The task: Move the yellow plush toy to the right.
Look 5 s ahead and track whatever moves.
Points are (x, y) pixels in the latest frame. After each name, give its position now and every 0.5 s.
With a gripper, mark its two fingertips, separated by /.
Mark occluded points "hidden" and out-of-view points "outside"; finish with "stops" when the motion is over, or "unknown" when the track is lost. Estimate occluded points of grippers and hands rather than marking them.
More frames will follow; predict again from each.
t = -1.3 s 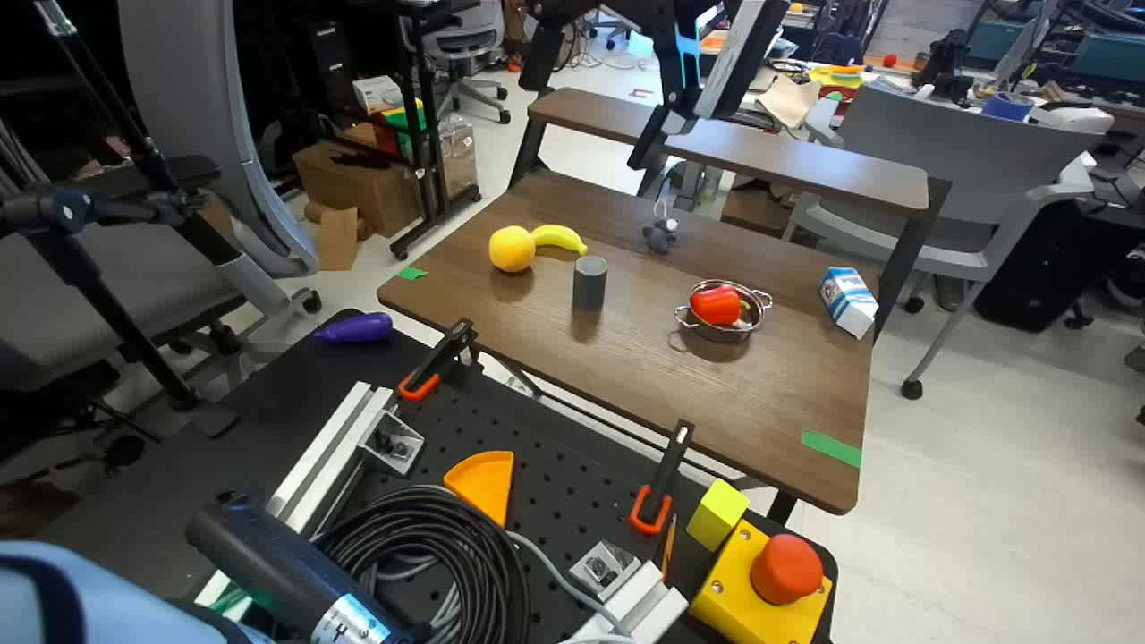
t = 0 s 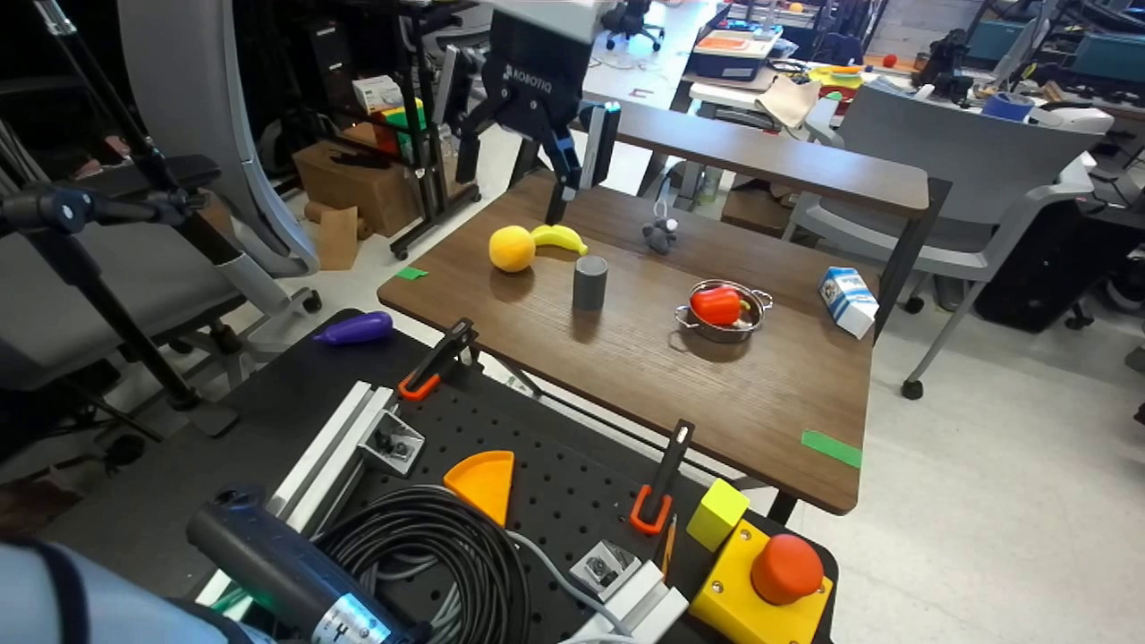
yellow plush ball: (512, 249) (512, 249) (512, 249) (512, 249) (512, 249) (514, 249) (518, 243) (539, 216) (628, 197) (680, 234) (657, 261)
gripper: (552, 222)/(470, 185) (534, 271)/(463, 244) (536, 274)/(472, 257) (518, 253)/(458, 242) (541, 240)/(485, 234) (538, 249)/(500, 245) (528, 247)/(513, 245) (550, 219)/(538, 216) (643, 198)/(633, 193) (699, 238)/(690, 232) (667, 271)/(659, 265)

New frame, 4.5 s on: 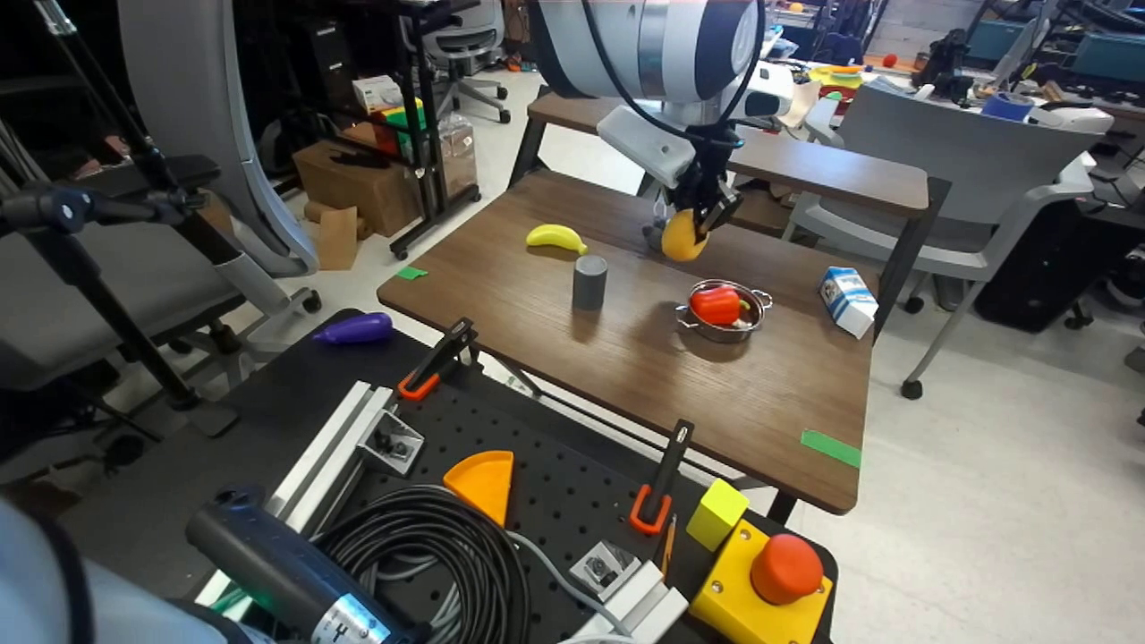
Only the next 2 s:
yellow plush ball: (683, 236) (655, 263) (647, 267) stops
gripper: (698, 241)/(689, 235) (666, 273)/(658, 266) (665, 276)/(652, 265) (673, 271)/(641, 246) (686, 227)/(647, 195)

